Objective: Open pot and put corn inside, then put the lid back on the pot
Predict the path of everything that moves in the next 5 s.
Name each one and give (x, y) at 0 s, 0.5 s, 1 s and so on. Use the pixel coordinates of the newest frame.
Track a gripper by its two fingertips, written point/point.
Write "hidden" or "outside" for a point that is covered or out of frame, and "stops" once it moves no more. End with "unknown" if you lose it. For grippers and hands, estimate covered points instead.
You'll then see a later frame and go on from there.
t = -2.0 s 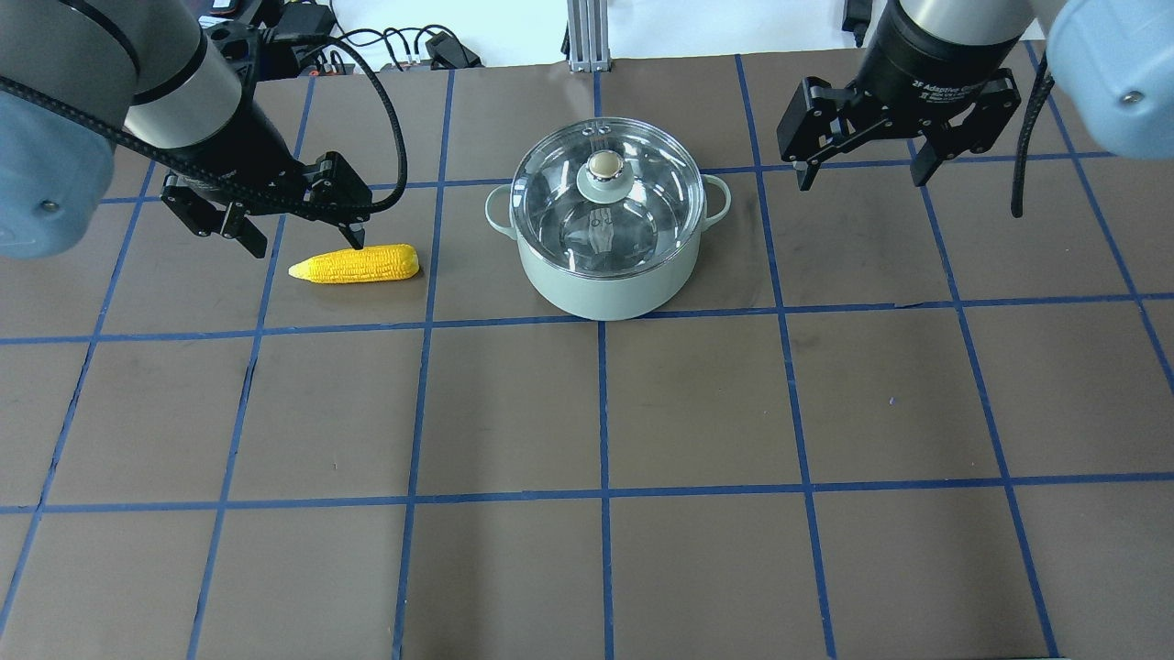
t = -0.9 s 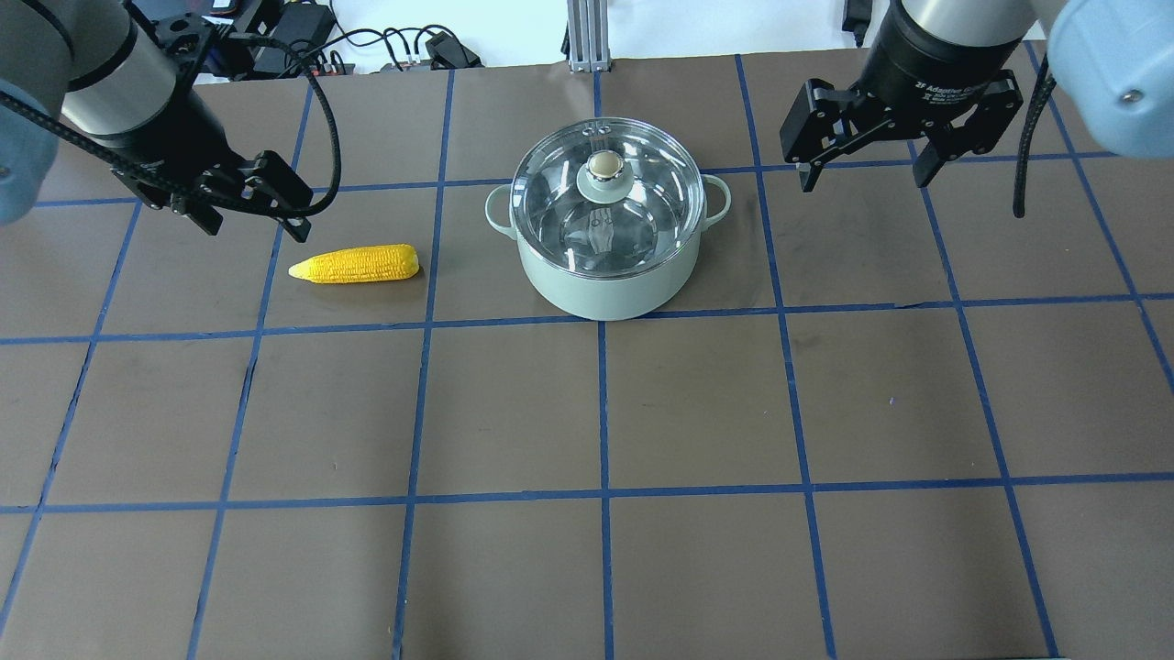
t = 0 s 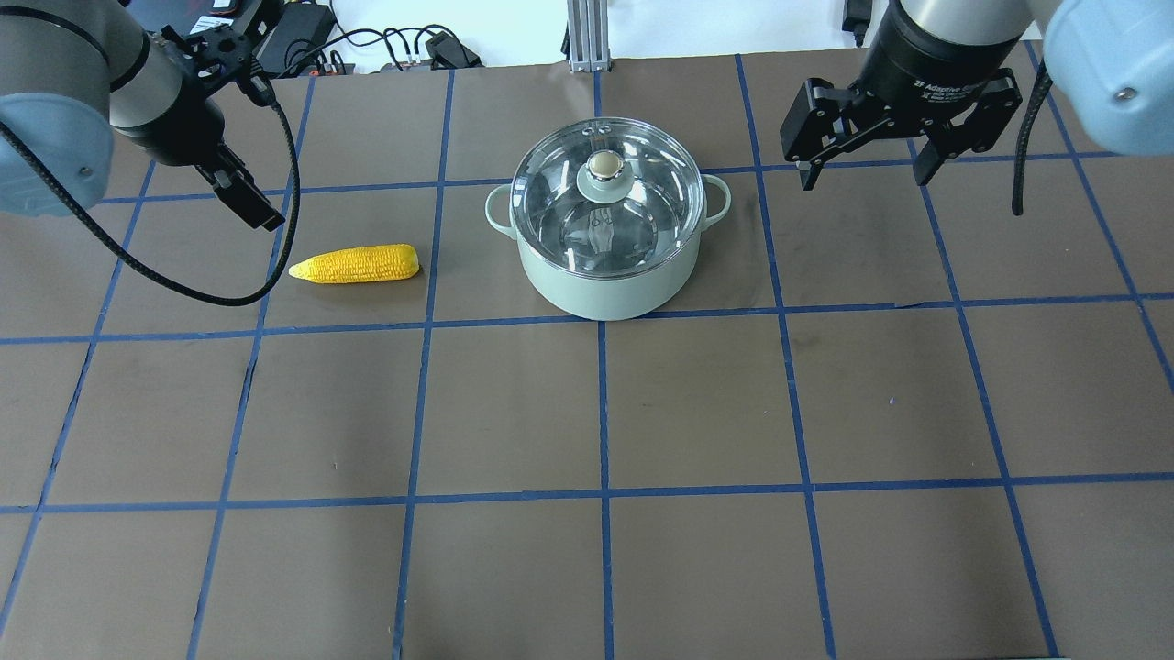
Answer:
yellow corn cob: (358, 264) (358, 264) (358, 264) (358, 264) (356, 262) (353, 256) (349, 250) (354, 214) (375, 197) (398, 189) (451, 154)
glass pot lid with knob: (607, 194) (607, 194) (607, 194) (607, 194) (607, 194) (607, 194) (607, 194) (609, 194) (607, 187) (666, 158) (822, 182)
robot's left gripper: (237, 171)/(276, 221) (288, 183)/(301, 239) (327, 211)/(326, 264) (343, 232)/(340, 282) (349, 243)/(346, 291) (352, 254)/(350, 294) (346, 249)/(345, 272) (347, 209)/(345, 234) (370, 193)/(370, 215) (392, 185)/(393, 207) (450, 144)/(453, 168)
robot's right gripper: (804, 186)/(908, 183) (802, 166)/(904, 162) (722, 131)/(818, 131) (609, 138)/(689, 148) (572, 157)/(644, 168) (574, 160)/(642, 168) (583, 167)/(631, 172) (588, 168)/(626, 173) (587, 157)/(625, 162) (637, 123)/(681, 127) (796, 140)/(848, 140)

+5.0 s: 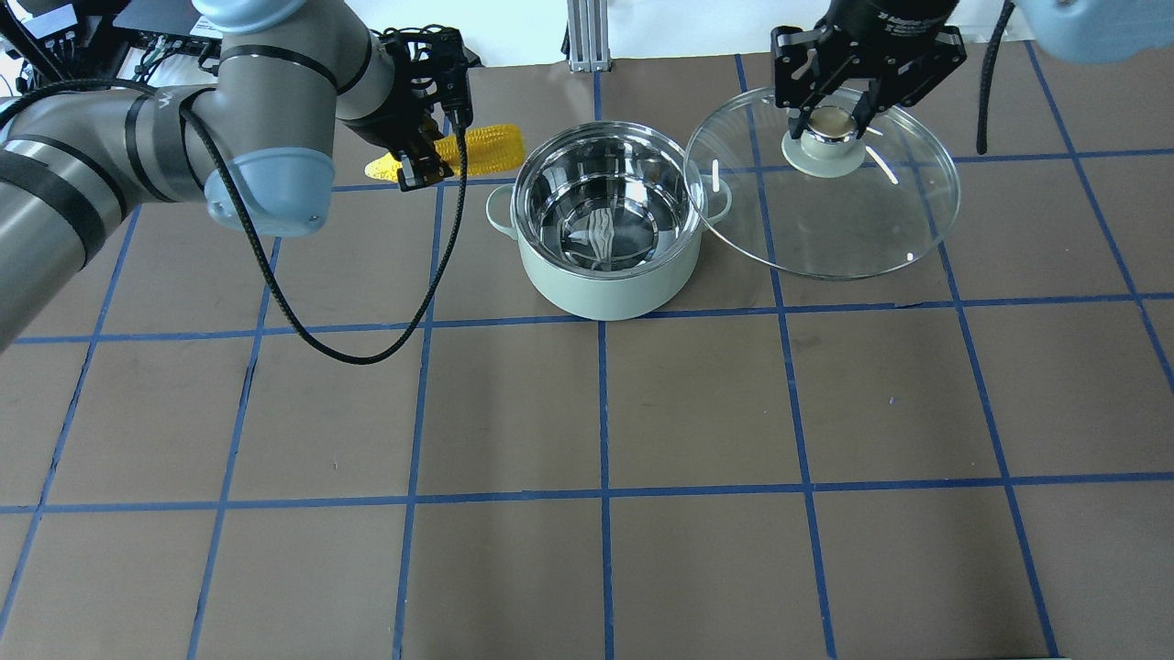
yellow corn cob: (451, 154) (520, 165) (588, 177) (616, 180) (612, 201) (613, 217) (615, 221) stops
glass pot lid with knob: (822, 182) (833, 197) (844, 212) (850, 218) (852, 217) (802, 210) (718, 200) (634, 190) (612, 192) (602, 193) (603, 192)
robot's left gripper: (450, 144)/(453, 168) (547, 154)/(550, 178) (606, 167)/(609, 190) (608, 179)/(610, 201) (599, 149)/(610, 206) (582, 122)/(606, 190) (457, 102)/(506, 156) (343, 125)/(413, 154) (257, 182)/(346, 191) (264, 219)/(353, 219) (291, 252)/(375, 246)
robot's right gripper: (796, 140)/(848, 140) (817, 173)/(870, 172) (818, 174)/(871, 171) (819, 174)/(872, 171) (819, 172)/(873, 169) (820, 163)/(873, 161) (774, 133)/(825, 133) (621, 145)/(664, 149) (587, 170)/(627, 175) (579, 158)/(618, 163) (582, 161)/(620, 165)

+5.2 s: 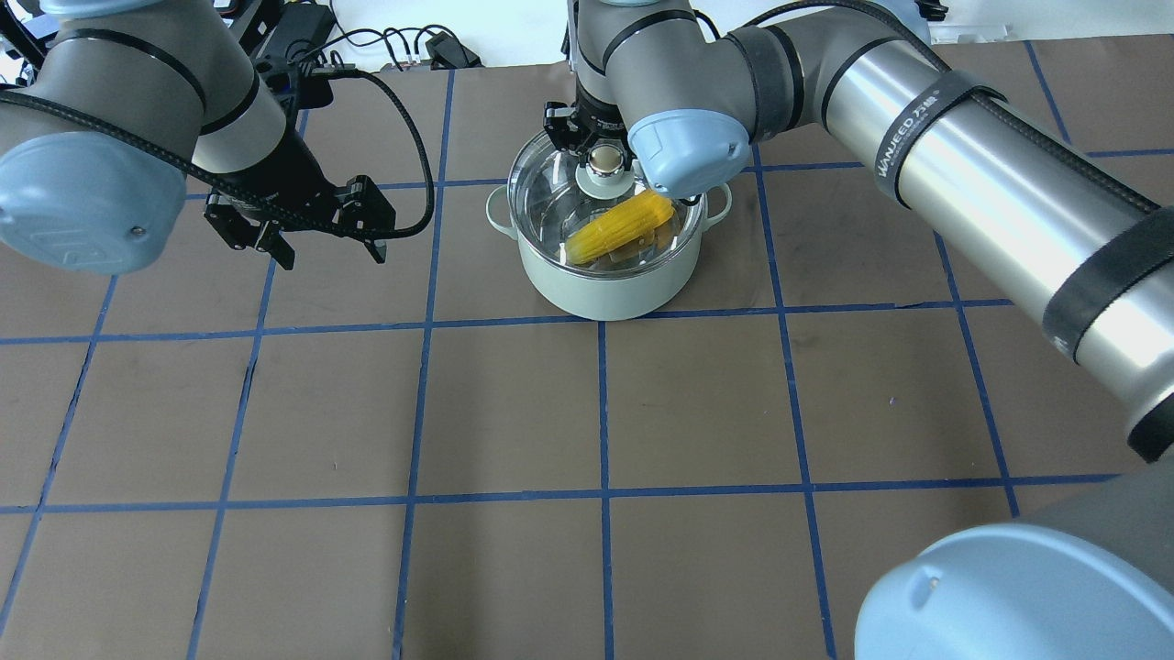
robot's right gripper: (585, 164)/(623, 167) (586, 170)/(624, 172) (587, 170)/(625, 173) (591, 163)/(629, 165) (590, 160)/(628, 163) (589, 163)/(627, 165) (578, 157)/(635, 163) (639, 123)/(722, 133) (758, 181)/(861, 190) (776, 192)/(882, 199) (775, 194)/(880, 199)

